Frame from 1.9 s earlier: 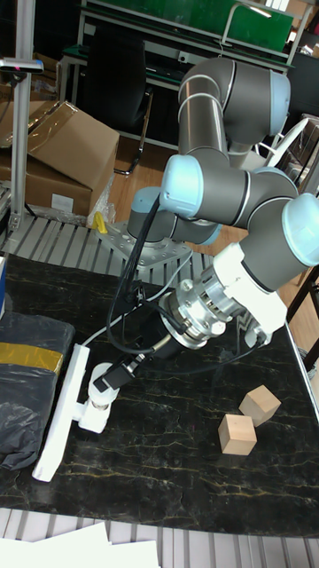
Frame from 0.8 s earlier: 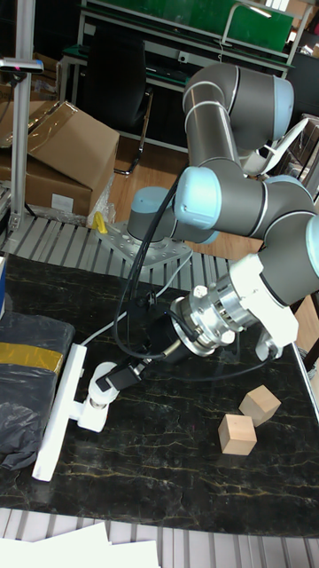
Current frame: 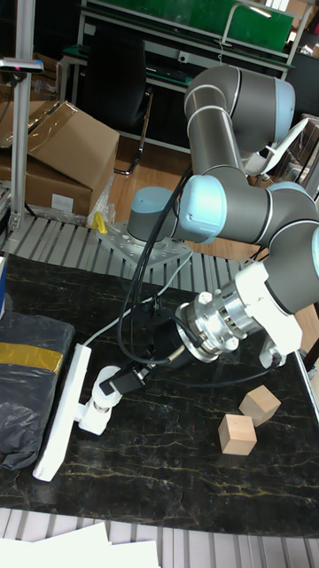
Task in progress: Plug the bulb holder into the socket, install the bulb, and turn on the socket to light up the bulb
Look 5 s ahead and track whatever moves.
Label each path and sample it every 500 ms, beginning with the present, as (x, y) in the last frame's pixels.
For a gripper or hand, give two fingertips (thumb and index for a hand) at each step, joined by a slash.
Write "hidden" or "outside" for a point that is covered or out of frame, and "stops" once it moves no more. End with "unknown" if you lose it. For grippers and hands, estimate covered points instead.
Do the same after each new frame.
white power strip: (62, 412) (63, 412) (63, 413) (64, 413) (64, 412) (65, 412) (65, 412) (67, 411) (69, 413) (73, 415) (76, 417)
white bulb holder with red switch: (94, 418) (94, 419) (95, 419) (95, 420) (95, 420) (95, 420) (96, 420) (97, 420) (100, 421) (104, 422) (108, 423)
white light bulb: (107, 388) (108, 389) (108, 390) (109, 392) (110, 393) (112, 393) (114, 394) (116, 396) (119, 397) (122, 397) (125, 397)
robot gripper: (103, 390)/(108, 376) (104, 391)/(109, 377) (104, 392)/(109, 378) (104, 394)/(110, 380) (106, 395)/(112, 381) (109, 397)/(114, 383) (112, 399)/(116, 384) (115, 401)/(120, 387) (118, 402)/(123, 388) (121, 403)/(125, 388) (124, 404)/(128, 389)

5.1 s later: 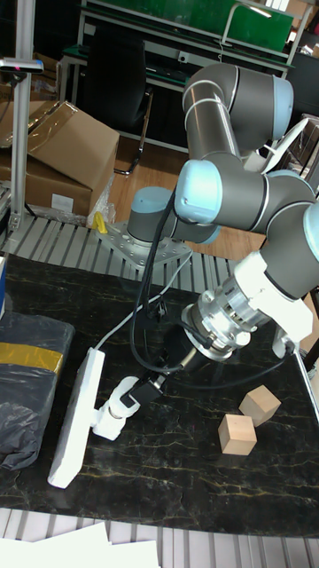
white power strip: (77, 418) (76, 417) (74, 416) (71, 412) (66, 409) (62, 407) (62, 406) (64, 403) (67, 401) (69, 401) (71, 402)
white bulb holder with red switch: (109, 423) (108, 421) (106, 420) (103, 415) (98, 410) (95, 409) (94, 410) (95, 409) (97, 408) (98, 410) (100, 412)
white light bulb: (125, 397) (123, 395) (121, 392) (116, 387) (109, 382) (106, 381) (107, 382) (109, 381) (112, 381) (114, 383) (115, 385)
robot gripper: (124, 404)/(128, 389) (121, 401)/(126, 386) (118, 397)/(123, 382) (113, 391)/(118, 376) (106, 387)/(112, 372) (102, 386)/(108, 371) (101, 386)/(109, 372) (102, 385)/(113, 371) (104, 384)/(116, 372) (105, 385)/(119, 373) (107, 387)/(121, 376)

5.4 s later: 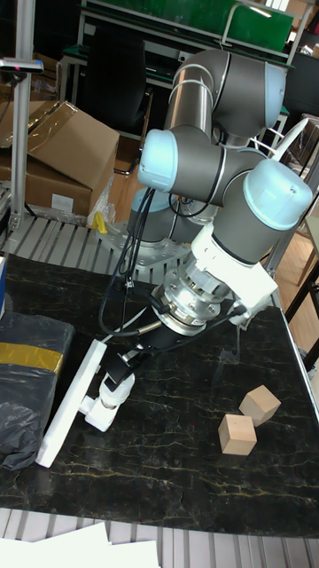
white power strip: (72, 403) (72, 403) (72, 403) (72, 403) (72, 403) (72, 403) (72, 403) (72, 403) (73, 402) (76, 399) (79, 397)
white bulb holder with red switch: (101, 413) (101, 413) (101, 413) (101, 413) (102, 413) (102, 413) (102, 413) (102, 413) (103, 413) (105, 411) (107, 409)
white light bulb: (117, 387) (119, 387) (118, 388) (118, 388) (118, 389) (118, 389) (119, 389) (119, 389) (120, 388) (123, 387) (126, 386)
robot gripper: (108, 388)/(123, 377) (111, 392)/(124, 378) (113, 395)/(123, 379) (115, 398)/(123, 380) (117, 401)/(122, 381) (118, 402)/(122, 382) (119, 402)/(123, 382) (120, 401)/(123, 382) (122, 400)/(125, 381) (124, 398)/(128, 379) (125, 397)/(131, 378)

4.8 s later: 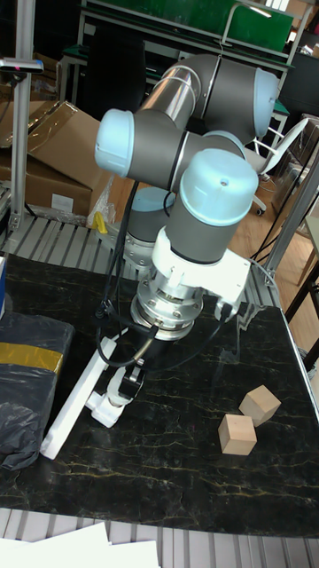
white power strip: (78, 397) (80, 395) (83, 394) (86, 392) (87, 391) stops
white bulb holder with red switch: (107, 410) (107, 409) (109, 409) (110, 409) (112, 408) (115, 406) stops
white light bulb: (125, 386) (127, 387) (131, 390) (134, 390) (134, 388) (134, 384) (137, 386) stops
robot gripper: (125, 397)/(130, 378) (125, 398)/(134, 379) (128, 401)/(140, 383) (129, 402)/(144, 384) (129, 398)/(144, 382) (128, 393)/(143, 378) (123, 394)/(143, 377) (125, 395)/(143, 378) (130, 397)/(143, 378) (134, 399)/(143, 378) (134, 399)/(142, 379)

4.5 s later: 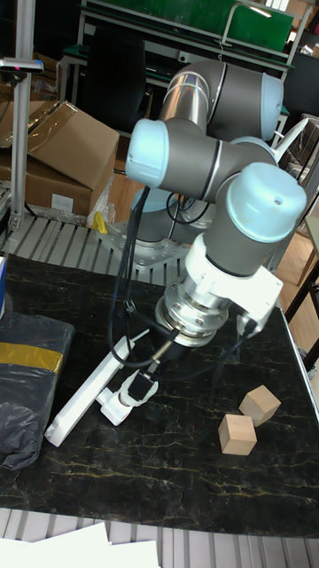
white power strip: (89, 391) (89, 391) (89, 390) (90, 389) (93, 385) (95, 383) (97, 381) stops
white bulb holder with red switch: (116, 408) (116, 407) (116, 407) (116, 406) (117, 402) (119, 401) (120, 400) stops
white light bulb: (139, 388) (138, 387) (138, 387) (138, 386) (139, 383) (140, 382) (141, 382) (142, 382) stops
robot gripper: (134, 399)/(143, 378) (134, 399)/(142, 379) (135, 398)/(141, 379) (135, 397)/(141, 378) (134, 393)/(144, 375) (133, 392)/(147, 376) (132, 392)/(150, 377) (134, 392)/(149, 377) (137, 393)/(147, 375) (139, 391)/(145, 373) (137, 388)/(146, 372)

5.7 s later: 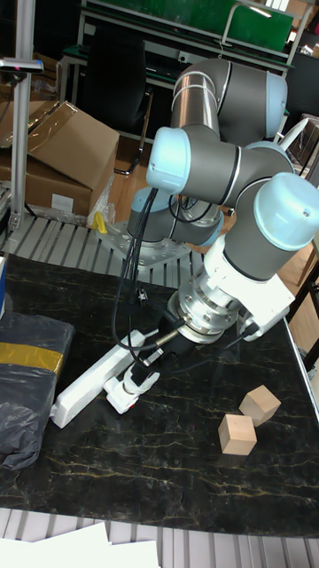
white power strip: (98, 378) (99, 380) (101, 381) (101, 382) (99, 382) (97, 381) (94, 378) (93, 379) (92, 381) (92, 385) (91, 388)
white bulb holder with red switch: (121, 396) (122, 399) (122, 401) (123, 402) (123, 401) (121, 398) (118, 394) (119, 393) (119, 393) (119, 398) (119, 402)
white light bulb: (141, 377) (142, 380) (144, 384) (144, 384) (142, 379) (140, 376) (138, 373) (136, 368) (135, 366) (136, 372) (136, 376)
robot gripper: (135, 383)/(147, 370) (135, 385)/(150, 374) (136, 387)/(152, 377) (136, 385)/(152, 377) (134, 380)/(151, 373) (132, 376)/(149, 370) (130, 373)/(146, 367) (127, 367)/(144, 362) (126, 365)/(142, 360) (129, 374)/(142, 364) (131, 380)/(142, 367)
human hand: outside outside outside outside (205, 339)/(197, 351) (180, 336)/(175, 347) (137, 331)/(138, 340) (136, 332)/(138, 341) (136, 333)/(137, 343) (135, 336)/(137, 345) (135, 338)/(137, 347)

